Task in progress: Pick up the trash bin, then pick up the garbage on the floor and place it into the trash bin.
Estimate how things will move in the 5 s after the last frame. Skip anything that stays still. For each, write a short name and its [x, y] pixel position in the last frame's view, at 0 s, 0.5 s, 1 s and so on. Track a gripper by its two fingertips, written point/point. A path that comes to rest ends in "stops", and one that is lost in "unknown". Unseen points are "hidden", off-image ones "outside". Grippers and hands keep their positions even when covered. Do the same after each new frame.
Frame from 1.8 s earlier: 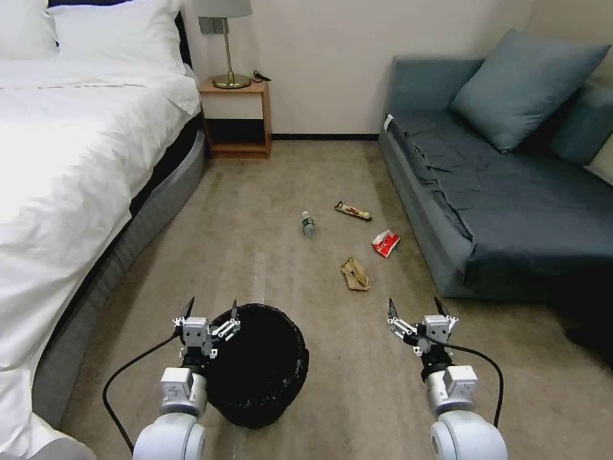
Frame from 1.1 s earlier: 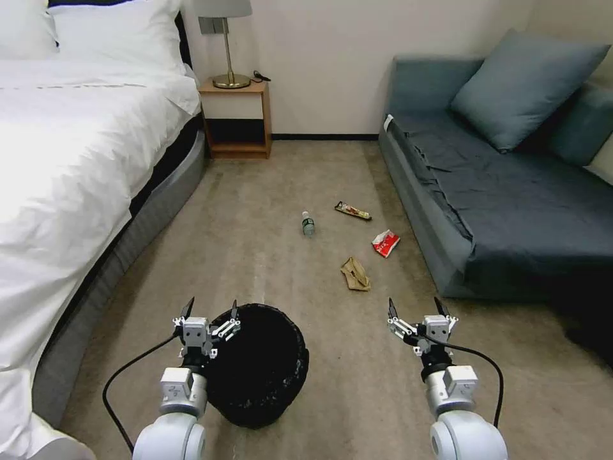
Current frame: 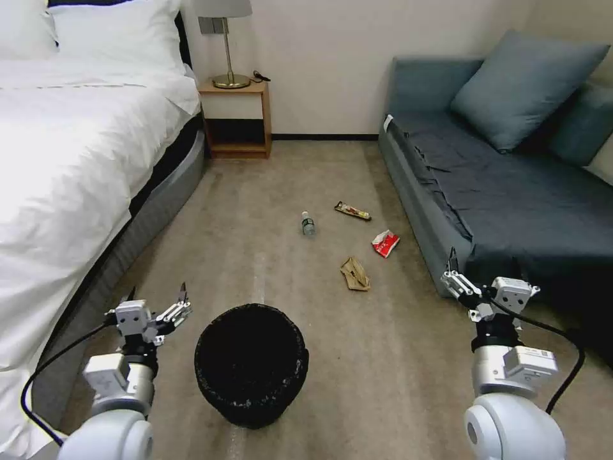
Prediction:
black trash bin: [252, 364] [252, 364] [252, 364] [252, 364] [253, 365] [246, 359] [227, 345] [208, 331] [201, 325] stops
crumpled brown paper bag: [355, 274] [355, 274] [355, 274] [355, 274] [355, 274] [355, 276] [356, 279] [356, 283] [360, 302] [365, 333] [371, 363]
red and white snack bag: [386, 243] [386, 243] [386, 243] [386, 243] [386, 243] [386, 245] [386, 247] [387, 250] [392, 265] [400, 289] [406, 313]
plastic water bottle with green label: [307, 224] [307, 224] [307, 224] [307, 224] [307, 224] [307, 225] [307, 228] [307, 230] [308, 243] [308, 264] [308, 285]
robot's left gripper: [133, 295]/[185, 289] [167, 337]/[209, 329] [186, 351]/[225, 344] [194, 357]/[223, 350] [208, 358]/[214, 356] [207, 355]/[209, 355] [148, 318]/[150, 317] stops
robot's right gripper: [514, 261]/[454, 253] [511, 259]/[452, 250] [515, 260]/[456, 250] [514, 260]/[455, 249] [516, 259]/[457, 249] [520, 257]/[460, 246] [487, 257]/[433, 250] [467, 260]/[416, 256] [467, 260]/[415, 256] [465, 261]/[414, 258] [449, 258]/[400, 258]

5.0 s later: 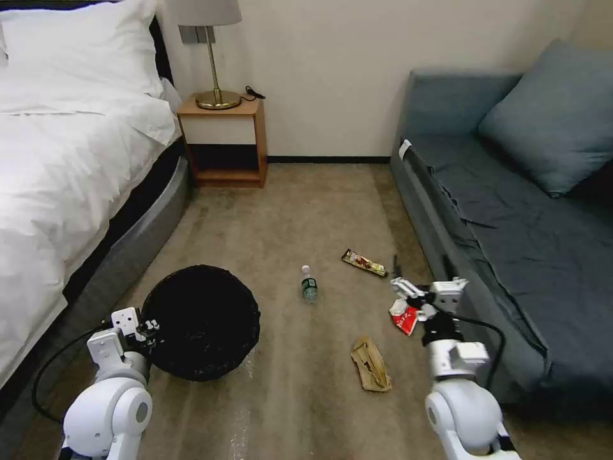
black trash bin: [200, 323] [195, 321] [197, 323] [197, 323] [198, 324] [204, 325] [208, 326] stops
crumpled brown paper bag: [371, 363] [371, 363] [371, 363] [370, 362] [373, 360] [336, 304] [295, 304] [257, 321] [218, 339] [208, 341] [206, 340]
robot's left gripper: [149, 317]/[151, 317] [140, 314]/[142, 314] [145, 316]/[147, 316] [145, 317]/[147, 316] [147, 318]/[149, 317] [153, 318]/[155, 317] [167, 320]/[168, 319] [167, 319]/[168, 319] [166, 319]/[167, 319] [164, 320]/[165, 320] [160, 320]/[161, 319]
robot's right gripper: [449, 258]/[400, 258] [389, 313]/[355, 318] [396, 355]/[366, 365] [389, 357]/[371, 363] [381, 360]/[380, 361] [353, 314]/[353, 314] [259, 285]/[258, 285] [225, 312]/[219, 314] [277, 266]/[250, 275] [437, 226]/[384, 232] [453, 270]/[398, 266]

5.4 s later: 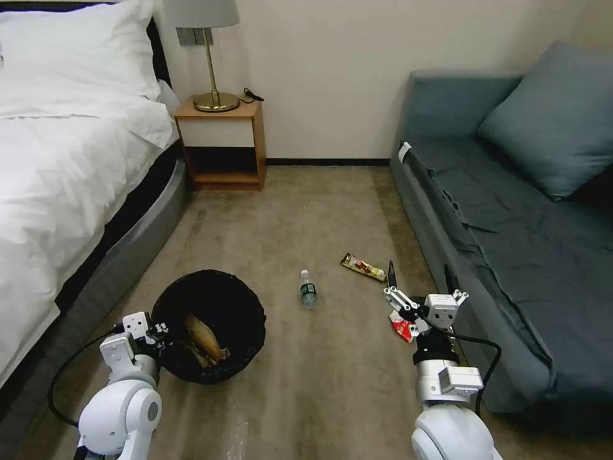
black trash bin: [209, 327] [209, 326] [209, 326] [209, 326] [209, 326] [208, 327] [207, 329] [203, 331] [194, 334] [189, 334] [183, 335]
crumpled brown paper bag: [205, 340] [205, 340] [205, 339] [205, 339] [204, 340] [203, 341] [201, 343] [196, 345] [188, 348] [183, 349] [178, 349]
red and white snack bag: [407, 322] [417, 354] [424, 374] [427, 383] [429, 389] [431, 397] [437, 412] [442, 424] stops
plastic water bottle with green label: [307, 290] [307, 319] [308, 337] [308, 344] [308, 349] [309, 355] [310, 367] [310, 377] stops
robot's left gripper: [159, 320]/[160, 320] [160, 319]/[161, 319] [159, 319]/[160, 319] [159, 319]/[161, 319] [160, 320]/[162, 320] [160, 319]/[161, 319] [160, 319]/[161, 319] [154, 323]/[156, 322] [147, 327]/[149, 327] [140, 326]/[142, 326] [132, 329]/[134, 329]
robot's right gripper: [445, 268]/[392, 266] [443, 267]/[391, 266] [441, 266]/[389, 265] [442, 267]/[391, 266] [437, 273]/[387, 274] [429, 275]/[379, 277] [425, 273]/[376, 274] [455, 338]/[410, 332] [479, 385]/[434, 378] [490, 409]/[445, 402] [509, 417]/[463, 412]

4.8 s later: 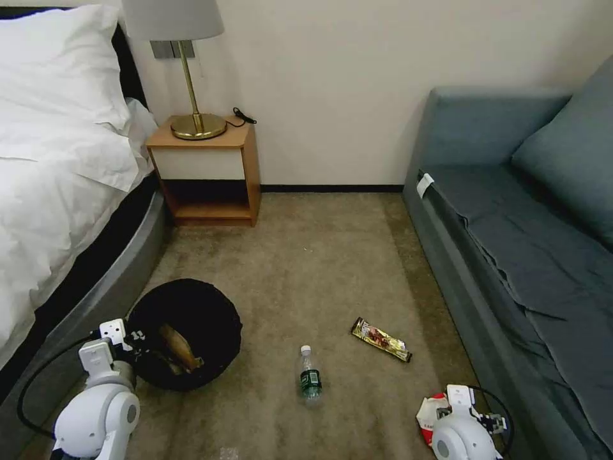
black trash bin: [185, 334] [180, 335] [178, 335] stops
crumpled brown paper bag: [179, 349] [175, 350] [174, 351] [172, 351] stops
robot's left gripper: [134, 328]/[135, 328] [129, 329]/[130, 329] [127, 330]/[128, 329] [123, 331]/[125, 330] [123, 332]/[124, 332] [120, 332]/[121, 332] [121, 332]/[122, 331] [121, 332]/[122, 331] [122, 332]/[123, 332] stops
robot's right gripper: [498, 417]/[452, 411] [513, 423]/[467, 418] [511, 428]/[466, 423] [507, 427]/[464, 423] [508, 422]/[465, 419] [518, 414]/[474, 411] [527, 410]/[482, 407] [527, 407]/[481, 403] [522, 402]/[477, 399] [515, 410]/[470, 407] [510, 417]/[465, 413]

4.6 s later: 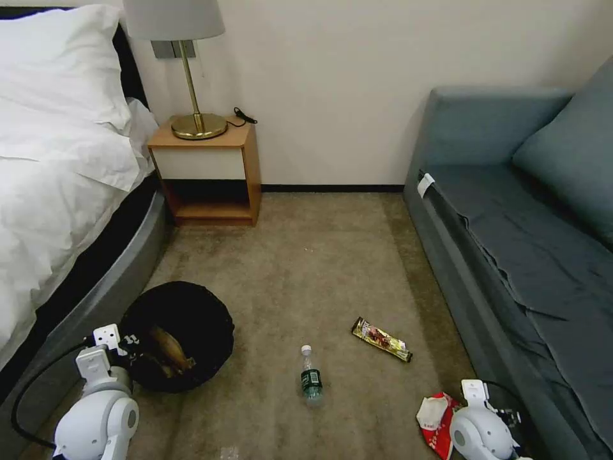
red and white snack bag: [442, 424] [442, 424] [442, 424] [442, 423] [442, 423] [441, 422] [441, 419] [440, 415] [439, 412] [439, 410] [444, 409]
robot's right gripper: [513, 412]/[468, 409] [509, 418]/[464, 414] [508, 421]/[465, 417] [493, 419]/[469, 417] [484, 417]/[478, 416] [475, 414]/[449, 410] [474, 408]/[434, 400] [474, 404]/[433, 396] [469, 414]/[430, 406] [448, 421]/[427, 416] [442, 419]/[442, 419]

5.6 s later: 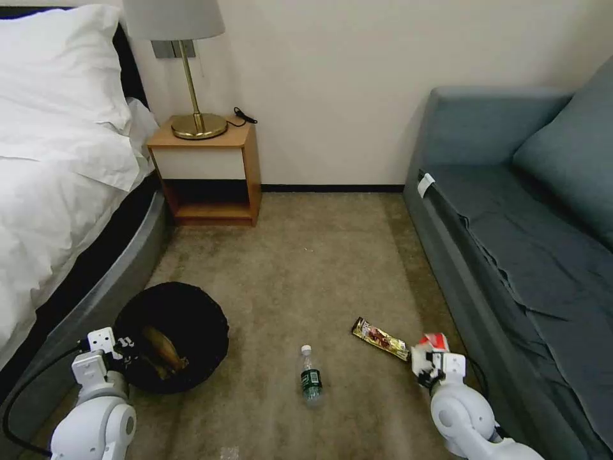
black trash bin: [171, 337] [184, 330] [192, 327] [199, 324] stops
crumpled brown paper bag: [164, 353] [177, 342] [186, 338] [193, 335] stops
red and white snack bag: [430, 356] [334, 281] [257, 291] [185, 322] [208, 333] stops
plastic water bottle with green label: [310, 377] [310, 377] [310, 377] [310, 377] [310, 377] [310, 377] [310, 377] [310, 377] [310, 377] [317, 364] [324, 349]
robot's left gripper: [119, 334]/[120, 333] [133, 322]/[135, 322] [140, 321]/[142, 321] [147, 318]/[148, 317] [150, 315]/[152, 314] stops
robot's right gripper: [436, 374]/[436, 374] [344, 289]/[344, 289] [232, 295]/[232, 295] [191, 336]/[191, 336] [212, 326]/[191, 334] [289, 291]/[251, 300] [322, 350]/[288, 361] [333, 365]/[301, 375] [335, 374]/[308, 384] [328, 378]/[317, 382] [332, 313]/[325, 315]

